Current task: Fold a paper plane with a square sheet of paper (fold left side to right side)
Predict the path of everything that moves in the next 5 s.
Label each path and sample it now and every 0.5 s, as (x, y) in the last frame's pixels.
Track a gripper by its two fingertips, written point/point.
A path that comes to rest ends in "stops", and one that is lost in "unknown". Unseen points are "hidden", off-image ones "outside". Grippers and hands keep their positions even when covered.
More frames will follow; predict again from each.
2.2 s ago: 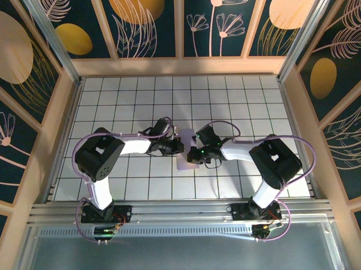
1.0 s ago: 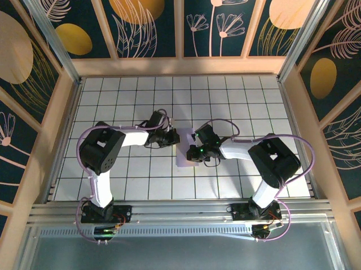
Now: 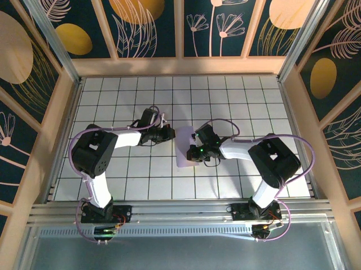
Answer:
robot's left gripper: (175, 135)/(175, 135) (179, 133)/(179, 133) (178, 134)/(178, 134) (178, 132)/(178, 132) (171, 125)/(171, 125) (181, 141)/(181, 141) (179, 145)/(179, 145) stops
robot's right gripper: (188, 159)/(188, 159) (188, 159)/(188, 159) (188, 159)/(188, 159) (188, 159)/(188, 159) (188, 159)/(188, 159) (188, 159)/(188, 159) (188, 158)/(188, 158) (195, 150)/(200, 151) (197, 163)/(202, 165) (194, 162)/(199, 164) (194, 156)/(198, 159)

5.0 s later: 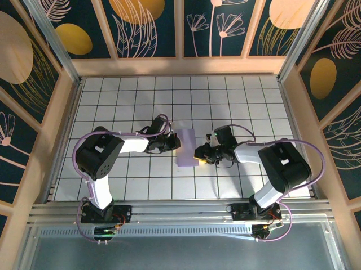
robot's left gripper: (179, 145)/(179, 145) (179, 145)/(179, 145) (179, 146)/(179, 145) (180, 144)/(187, 146) (188, 161)/(199, 170) (188, 155)/(198, 164) (192, 157)/(194, 159) (192, 157)/(192, 157) (192, 155)/(192, 155) stops
robot's right gripper: (194, 156)/(198, 158) (193, 148)/(196, 150) (194, 147)/(194, 147) (195, 145)/(195, 145) (195, 146)/(195, 146) (195, 147)/(195, 147) (195, 147)/(195, 147) (200, 136)/(203, 139) (207, 151)/(207, 151) (197, 163)/(197, 163) (198, 164)/(198, 164)

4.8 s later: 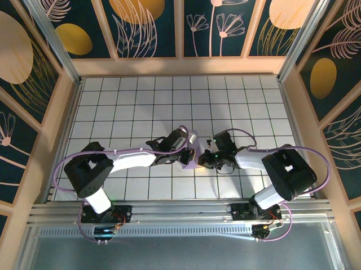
robot's left gripper: (192, 154)/(192, 154) (188, 153)/(188, 153) (185, 153)/(185, 153) (184, 154)/(184, 154) (184, 153)/(184, 153) stops
robot's right gripper: (198, 164)/(198, 164) (198, 164)/(198, 164) (198, 164)/(198, 164) (198, 164)/(198, 164) (198, 164)/(198, 164) (198, 164)/(198, 164) (198, 164)/(198, 164) (198, 154)/(198, 154) (194, 153)/(194, 153) stops

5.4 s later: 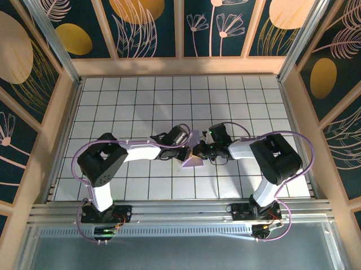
robot's left gripper: (185, 152)/(187, 153) (181, 144)/(185, 145) (185, 161)/(186, 161) (184, 164)/(185, 164) (185, 165)/(185, 165) (185, 166)/(185, 166) (182, 168)/(182, 168) (185, 159)/(185, 159) stops

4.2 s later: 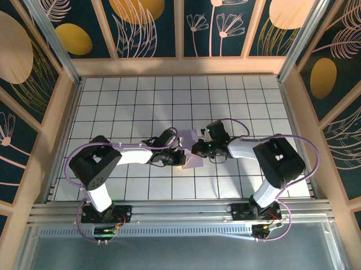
robot's left gripper: (184, 161)/(184, 161) (184, 161)/(184, 161) (183, 161)/(183, 161) (183, 160)/(183, 160) (183, 160)/(183, 160) (183, 160)/(183, 160) (190, 154)/(190, 154) (190, 157)/(190, 157) (189, 157)/(189, 157) (187, 160)/(187, 160) (184, 165)/(184, 165)
robot's right gripper: (192, 152)/(192, 152) (188, 156)/(188, 156) (190, 155)/(190, 155) (200, 148)/(200, 148) (200, 146)/(200, 146) (194, 150)/(194, 150) stops

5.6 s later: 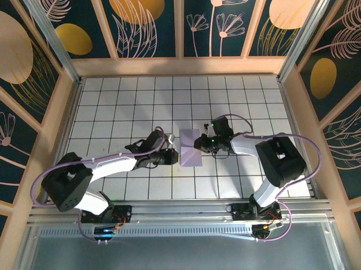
lavender sheet of paper: (191, 148) (191, 147) (191, 147) (190, 147) (187, 147) (187, 147) (187, 146) (190, 138) (196, 125) (198, 117) (196, 114)
robot's left gripper: (176, 158)/(178, 158) (173, 150)/(180, 149) (181, 149)/(184, 148) (182, 146)/(182, 146) (181, 143)/(181, 143) (180, 144)/(180, 144) (180, 145)/(180, 145) (170, 141)/(178, 138) (155, 137)/(167, 131) (164, 129)/(170, 126) (179, 129)/(183, 125)
robot's right gripper: (194, 147)/(195, 147) (199, 137)/(209, 141) (203, 139)/(213, 144) (200, 143)/(207, 146) (191, 144)/(197, 147) (188, 144)/(193, 147) (188, 144)/(191, 146) (190, 143)/(190, 143) (201, 127)/(201, 127) (203, 118)/(203, 118) (200, 116)/(200, 116)

